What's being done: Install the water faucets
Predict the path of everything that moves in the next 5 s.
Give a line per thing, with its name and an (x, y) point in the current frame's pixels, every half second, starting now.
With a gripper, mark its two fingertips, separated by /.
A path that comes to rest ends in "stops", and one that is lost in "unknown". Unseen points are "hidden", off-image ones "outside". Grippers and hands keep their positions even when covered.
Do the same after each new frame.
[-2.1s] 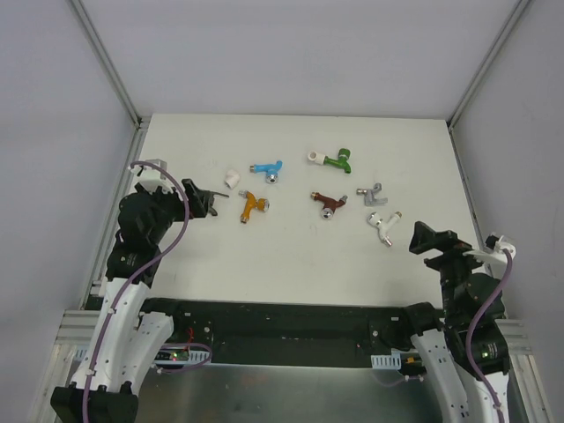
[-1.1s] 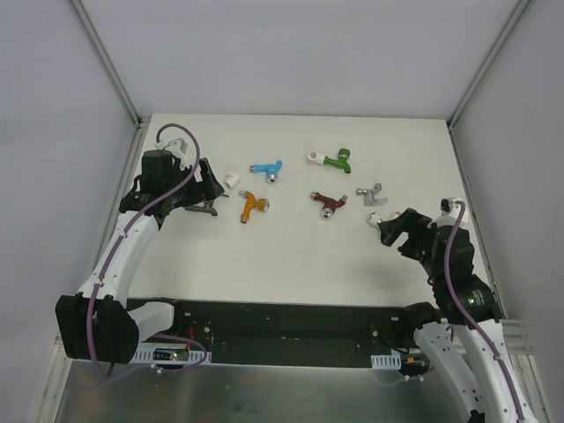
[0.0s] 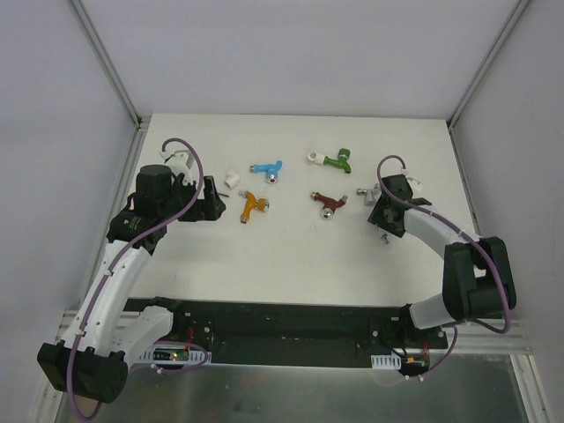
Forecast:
white faucet with chrome knob: (383, 225) (382, 219) (348, 216) (310, 223) (304, 229) (302, 227) hidden hidden hidden (307, 202) (307, 214)
robot's left gripper: (195, 203)/(225, 204) (195, 203)/(225, 204) (224, 209)/(249, 204) (271, 215)/(289, 205) (291, 226)/(305, 218) (294, 221)/(301, 215) (285, 220)/(291, 211) (280, 219)/(286, 209) (243, 198)/(265, 189) (243, 194)/(263, 221) (246, 195)/(269, 216)
robot's right gripper: (376, 222)/(391, 229) (378, 225)/(384, 228) (344, 226)/(350, 227) (307, 237)/(312, 234) (301, 243)/(306, 239) (296, 239)/(318, 221) (283, 234)/(303, 210) (284, 218)/(290, 209) (287, 218)/(294, 211) (297, 212)/(303, 206) (301, 221)/(307, 216)

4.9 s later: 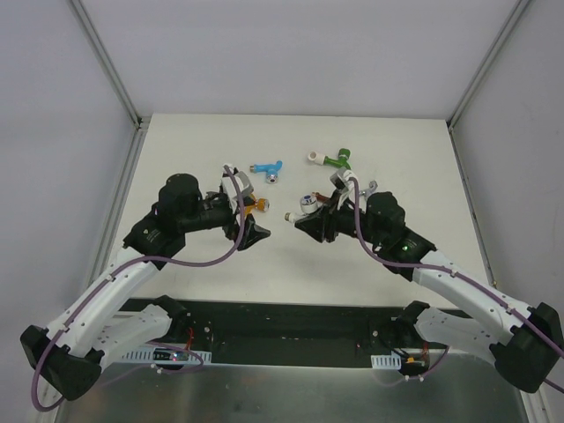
white faucet with chrome knob: (304, 212) (316, 217) (323, 219) (324, 219) (325, 218) (326, 218) (325, 225) (327, 230) stops
white elbow pipe fitting: hidden (232, 178) (232, 178) (232, 180) (231, 179) (227, 176) (230, 239) (231, 252) hidden (249, 238) (252, 233)
robot's left gripper: (256, 201)/(271, 230) (202, 178)/(234, 176) (215, 160)/(243, 162) (222, 169)/(244, 175) (231, 176)/(246, 182) (226, 171)/(238, 174) (224, 233)/(239, 232) (222, 251)/(237, 245) (227, 262)/(251, 248) (253, 244)/(279, 232) (226, 228)/(252, 217)
robot's right gripper: (296, 223)/(301, 217) (310, 227)/(316, 223) (316, 230)/(322, 226) (317, 229)/(323, 225) (317, 229)/(323, 225) (318, 228)/(325, 224) (317, 236)/(323, 232) (318, 240)/(324, 236) stops

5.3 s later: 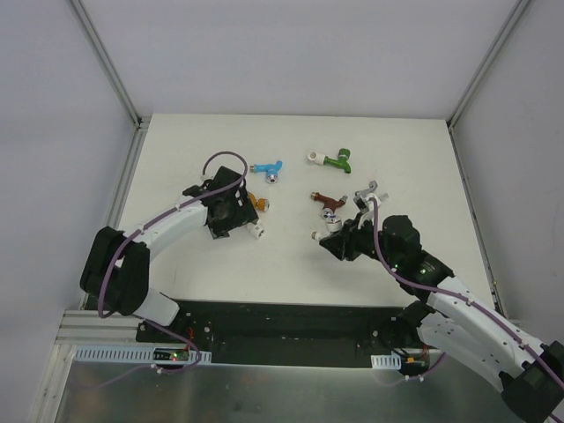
white faucet with chrome knob: (330, 231) (330, 232) (330, 233) (330, 234) (324, 235) (311, 237) (294, 231) (283, 224) (279, 225) (275, 223) (273, 222)
white elbow pipe fitting: (255, 228) (255, 229) (255, 229) (256, 229) (256, 226) (257, 218) (259, 211) (260, 208) (260, 207) (256, 207) (251, 207)
robot's left gripper: (230, 232)/(256, 221) (240, 226)/(261, 214) (246, 230)/(266, 218) (248, 229)/(264, 218) (248, 228)/(260, 220) (252, 214)/(264, 205) (255, 209)/(264, 197) (257, 206)/(267, 194) (256, 204)/(266, 193) (253, 205)/(263, 194) (245, 203)/(255, 191)
robot's right gripper: (321, 241)/(326, 237) (320, 242)/(326, 238) (321, 244)/(327, 241) (321, 245)/(327, 241) (321, 244)/(327, 240) (302, 248)/(306, 240) (281, 227)/(285, 218) (275, 227)/(278, 218) (274, 225)/(277, 215) (271, 223)/(274, 214) (265, 218)/(268, 210)

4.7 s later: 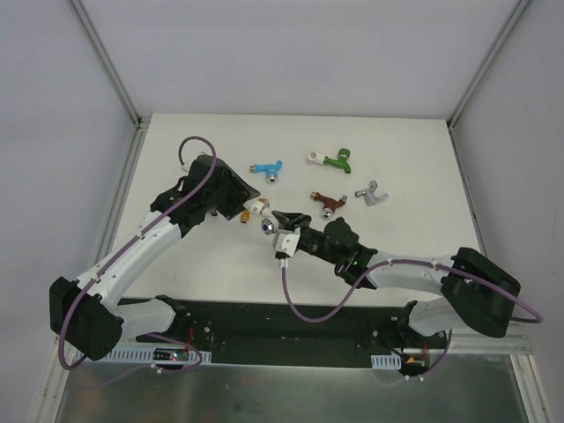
white faucet with chrome knob: (272, 222) (274, 223) (293, 225) (308, 230) (312, 231) (312, 232) (312, 233) stops
white elbow pipe fitting: (254, 206) (248, 208) (252, 234) (258, 244) (259, 245) (259, 246) (258, 246) (256, 250) (254, 251) stops
robot's left gripper: (250, 204)/(260, 193) (243, 203)/(253, 192) (246, 235)/(255, 224) (253, 246)/(260, 234) (237, 250)/(260, 237) (236, 238)/(262, 233) (243, 239)/(266, 236) (248, 246)/(265, 244) (245, 249)/(263, 246) (235, 247)/(253, 242) (236, 250)/(256, 244)
robot's right gripper: (269, 222)/(272, 213) (264, 220)/(268, 211) (284, 231)/(290, 223) (302, 242)/(309, 237) (304, 241)/(311, 237) (305, 243)/(313, 239) (305, 245)/(313, 240) stops

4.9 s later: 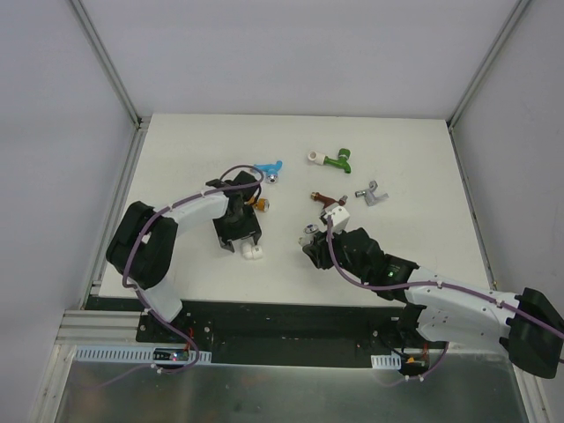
white faucet with chrome knob: (310, 236) (310, 239) (306, 239) (295, 230) (282, 226) (266, 219) (262, 224) (261, 225) (260, 225) (259, 219) (260, 211)
white elbow pipe fitting: (251, 251) (251, 252) (253, 242) (253, 211) (241, 213) (231, 210) stops
robot's left gripper: (236, 249)/(256, 242) (243, 253)/(256, 248) (245, 239)/(255, 235) (250, 199)/(261, 197) (236, 206)/(247, 205) (227, 203)/(238, 200) (230, 206)/(240, 203) (230, 207)/(241, 205) (231, 208)/(242, 206) (226, 206)/(237, 204) (224, 200)/(235, 197)
robot's right gripper: (304, 248)/(311, 243) (305, 251)/(311, 246) (300, 251)/(306, 245) (288, 234)/(291, 224) (275, 232)/(276, 222) (259, 222)/(258, 211) (257, 228)/(255, 218) (258, 225)/(256, 215) (257, 225)/(255, 215) (253, 222)/(252, 212) (250, 217)/(251, 207)

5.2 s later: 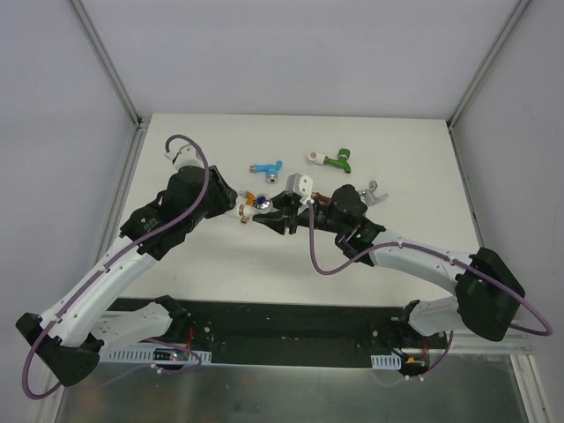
white faucet with chrome knob: (260, 209) (269, 207) (285, 204) (286, 202) (287, 200) (288, 198) (286, 199) (279, 202) (271, 207) (266, 212) (264, 214)
white elbow pipe fitting: (234, 211) (244, 210) (259, 200) (259, 201) (259, 202) (259, 200) (253, 200) (246, 200) (240, 200) (238, 203) (236, 204)
robot's left gripper: (228, 197)/(238, 193) (239, 196)/(246, 194) (239, 207)/(259, 202) (236, 208)/(256, 197) (253, 199)/(266, 192) (260, 190)/(265, 186) (257, 188)/(259, 189) (251, 185)/(254, 190) (231, 188)/(235, 188) (230, 195)/(233, 189) (235, 197)/(237, 190)
robot's right gripper: (252, 216)/(255, 206) (258, 215)/(263, 209) (274, 210)/(281, 207) (273, 211)/(278, 206) (277, 206)/(281, 200) (277, 204)/(280, 198) (276, 204)/(279, 199) (271, 197)/(271, 201) (286, 183)/(291, 190) (287, 219)/(296, 204) (269, 238)/(274, 218)

